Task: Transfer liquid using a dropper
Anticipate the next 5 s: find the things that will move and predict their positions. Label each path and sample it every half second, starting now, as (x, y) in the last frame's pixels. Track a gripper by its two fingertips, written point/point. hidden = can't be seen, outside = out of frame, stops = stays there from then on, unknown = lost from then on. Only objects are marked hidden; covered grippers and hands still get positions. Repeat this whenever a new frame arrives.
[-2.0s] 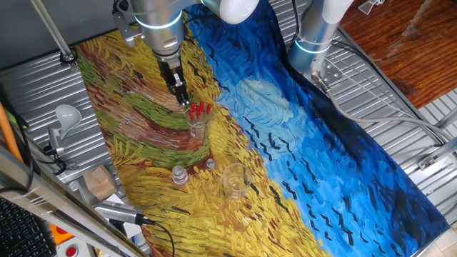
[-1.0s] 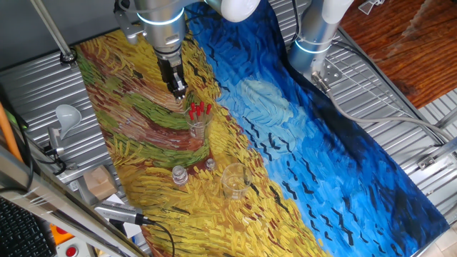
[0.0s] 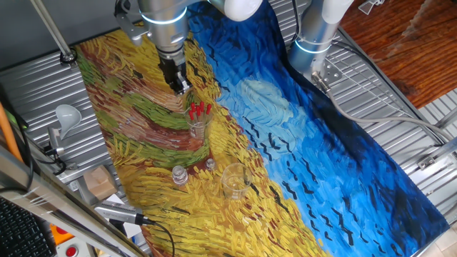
gripper: (178, 95)/(178, 95) (178, 95)/(178, 95) (179, 95)/(179, 95) (179, 95)/(179, 95) (183, 94)/(183, 94) (196, 95)/(196, 95) (198, 96)/(198, 96) (200, 97)/(200, 97) (207, 98)/(207, 98) (212, 101)/(212, 101) (214, 101)/(211, 100)

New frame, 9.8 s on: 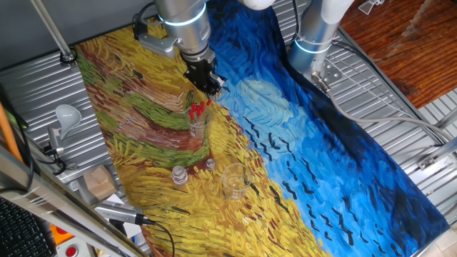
glass dropper with red bulb: (204, 113) (204, 113) (205, 111) (208, 107) (209, 104) (206, 108) (203, 118) (200, 129) (200, 131) (200, 133) (199, 139)
gripper: (211, 97)/(210, 97) (211, 97)/(211, 97) (211, 97)/(211, 97) (214, 91)/(214, 91) (215, 88)/(215, 88) (212, 92)/(212, 92) (209, 108)/(209, 108) (205, 118)/(204, 118) (205, 117)/(205, 117) (206, 117)/(205, 117) (204, 125)/(204, 125)

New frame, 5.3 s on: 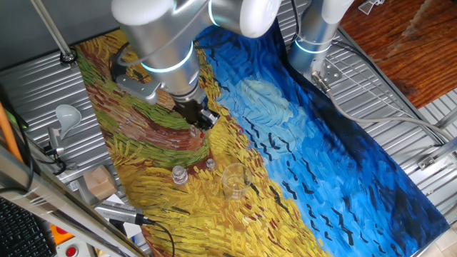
glass dropper with red bulb: (199, 143) (196, 146) (193, 149) (191, 152) (190, 152) (189, 153) (188, 154) (187, 155) (187, 158) stops
gripper: (204, 128)/(204, 128) (201, 133)/(201, 133) (198, 137)/(198, 137) (195, 140)/(195, 140) (195, 141)/(194, 141) (194, 141)/(194, 141) (193, 142)/(193, 142) (192, 143)/(192, 143) (192, 145)/(191, 145) (193, 149)/(192, 149) (193, 150)/(193, 150)

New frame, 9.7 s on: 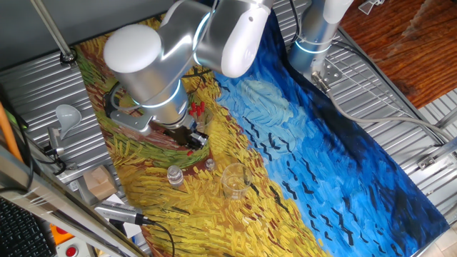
glass dropper with red bulb: (186, 159) (185, 160) (184, 162) (184, 162) (184, 162) (183, 163) (181, 164) (180, 165) (178, 166) stops
gripper: (194, 149)/(194, 149) (194, 150)/(194, 149) (193, 151)/(192, 151) (192, 152)/(192, 152) (191, 152)/(191, 152) (189, 153)/(189, 153) (187, 154)/(187, 154) (186, 155)/(185, 155) (183, 156)/(183, 156) (181, 159)/(180, 159) (180, 160)/(179, 159)

